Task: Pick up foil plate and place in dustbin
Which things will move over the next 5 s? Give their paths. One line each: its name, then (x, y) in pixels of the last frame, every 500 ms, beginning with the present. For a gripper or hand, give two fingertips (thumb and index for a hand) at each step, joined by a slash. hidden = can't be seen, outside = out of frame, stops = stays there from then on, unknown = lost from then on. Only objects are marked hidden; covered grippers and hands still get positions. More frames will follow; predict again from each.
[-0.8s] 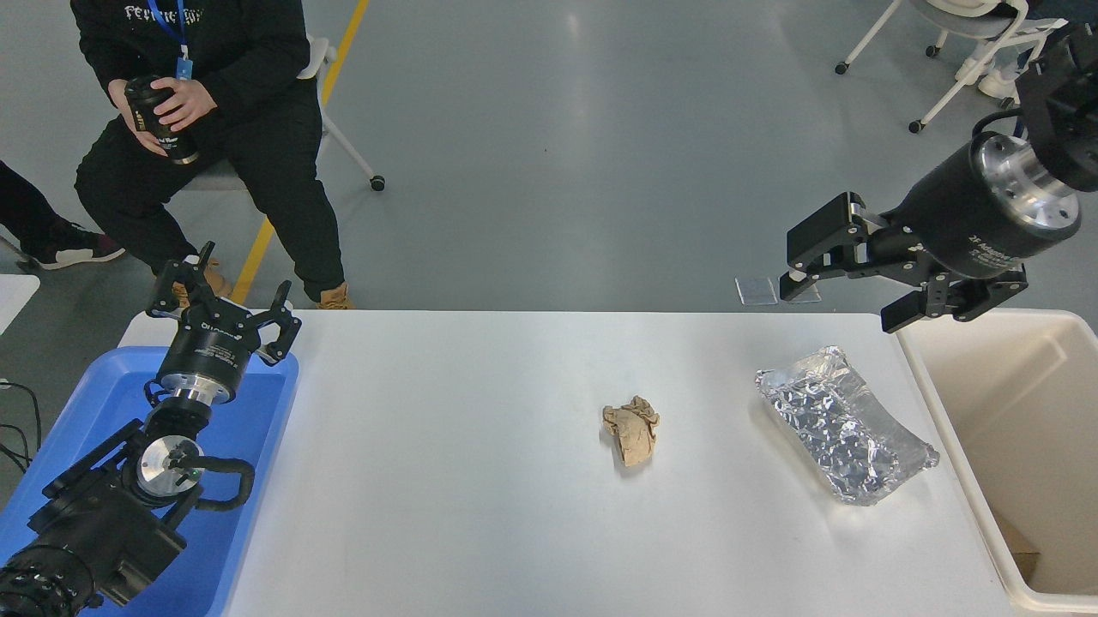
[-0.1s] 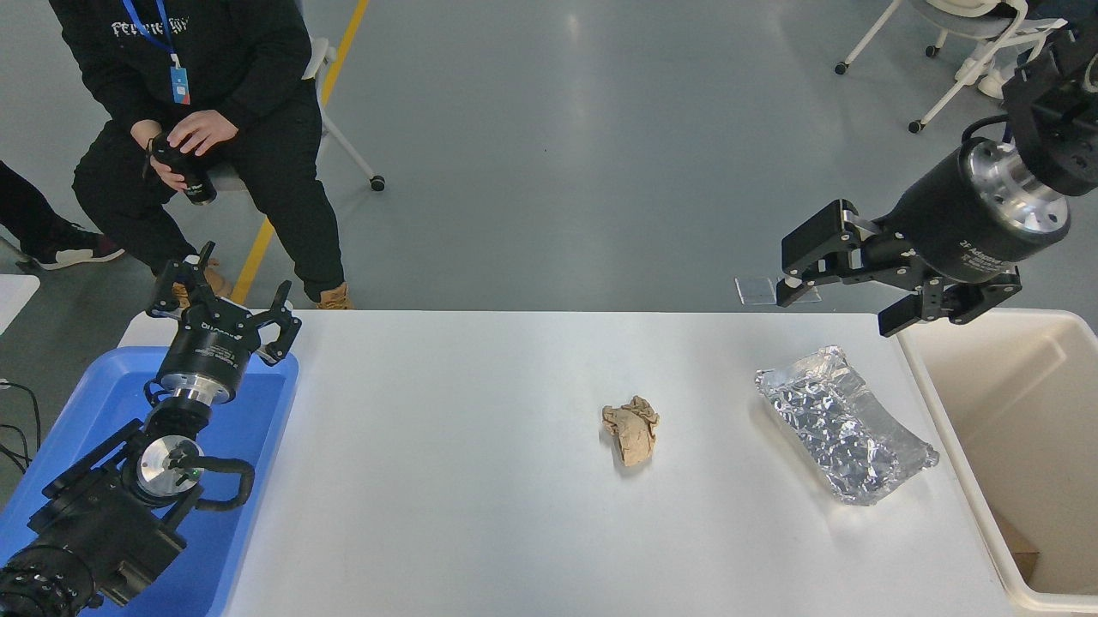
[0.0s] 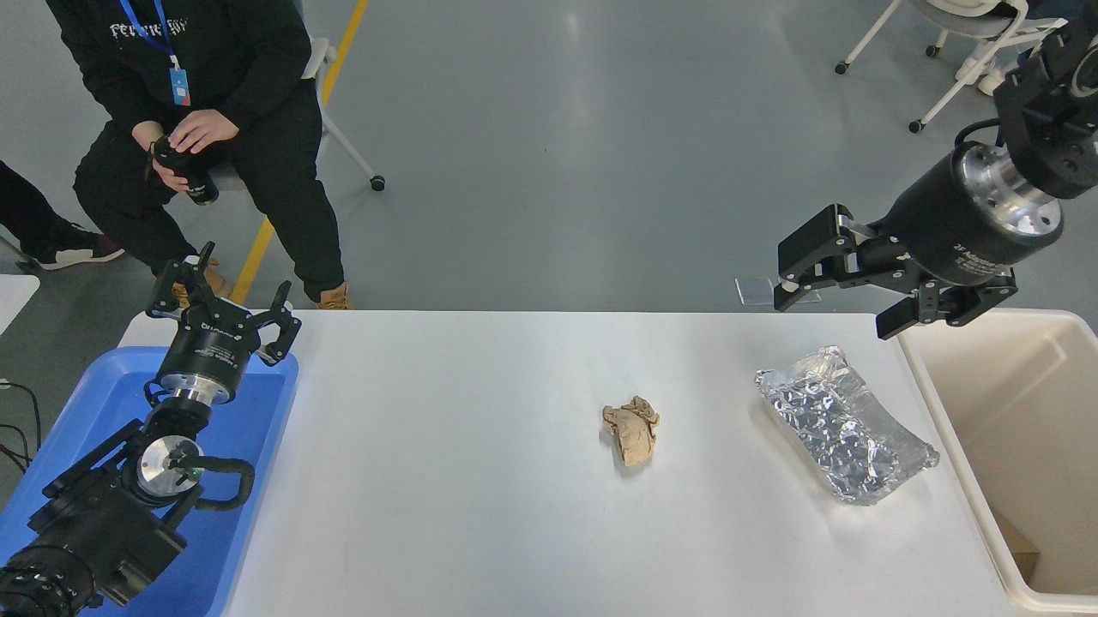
silver foil plate: (844, 425) (844, 425) (844, 425) (844, 425) (844, 425) (844, 425) (844, 425) (844, 425) (844, 425) (844, 426) (855, 392)
black cup: (185, 170) (187, 171) (169, 138) (167, 99) (175, 101) (158, 44) hidden hidden hidden hidden hidden
human hand on the left: (163, 141)/(185, 185) (165, 142)/(189, 187) (151, 117)/(180, 157) (141, 83)/(175, 113) (144, 81)/(182, 111) (127, 27)/(156, 36) (127, 3)/(145, 4) outside outside outside outside
human hand on the right: (178, 125)/(170, 142) (180, 125)/(175, 146) (150, 98)/(140, 119) (144, 65)/(132, 83) (156, 57)/(141, 77) (195, 130)/(189, 151) (210, 151)/(209, 174) (211, 138)/(211, 159) stops
robot's right gripper: (785, 300)/(880, 326) (782, 310)/(876, 335) (783, 306)/(875, 336) (809, 320)/(899, 355) (892, 318)/(973, 361) (934, 372)/(1001, 430) (901, 438)/(953, 501) (889, 449)/(935, 510) (880, 467)/(905, 499) (886, 488)/(890, 494) (890, 474)/(890, 474)

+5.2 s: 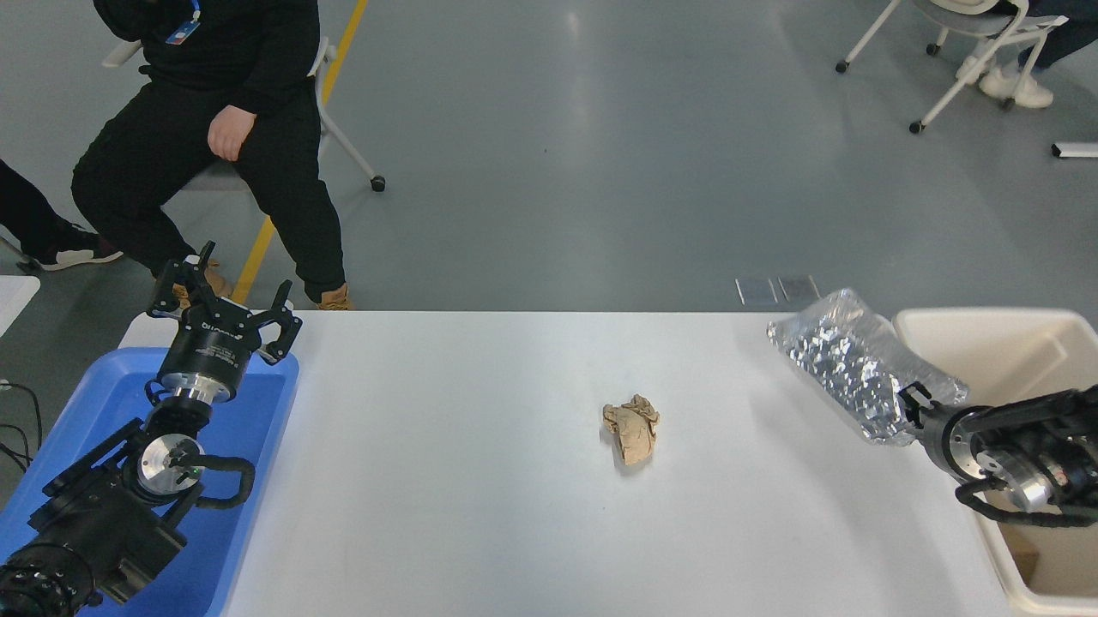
silver foil plate: (863, 367) (919, 221) (962, 141) (1053, 180) (1089, 291) (1079, 376) hidden hidden hidden hidden hidden
robot's right gripper: (904, 447)/(904, 447) (970, 310)/(970, 310) (1035, 200)/(1035, 200) outside outside outside outside (1084, 381)/outside (865, 225)/(925, 260) (770, 251)/(841, 276) (750, 288)/(837, 313)

